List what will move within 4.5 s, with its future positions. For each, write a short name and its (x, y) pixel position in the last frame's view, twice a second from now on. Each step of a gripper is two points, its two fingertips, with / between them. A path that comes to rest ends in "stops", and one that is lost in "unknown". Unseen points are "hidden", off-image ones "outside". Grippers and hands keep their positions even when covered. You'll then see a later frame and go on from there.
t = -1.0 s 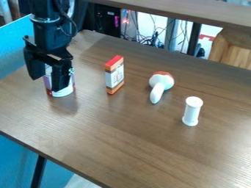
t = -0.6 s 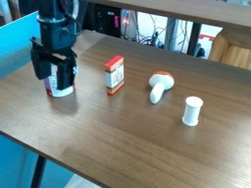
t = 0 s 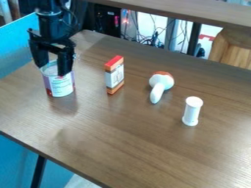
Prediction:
tin can with white and purple label: (58, 79) (58, 79) (58, 79) (58, 79) (64, 83) (78, 94) (96, 106) (119, 119) (141, 133) (159, 143)
black robot gripper: (40, 68)/(61, 76) (32, 62)/(54, 68) (33, 65)/(55, 70) (35, 68)/(56, 72) (41, 74)/(63, 78) (57, 87)/(79, 90) (74, 95)/(97, 100) (93, 98)/(118, 106) (113, 101)/(138, 111) (129, 104)/(154, 116)

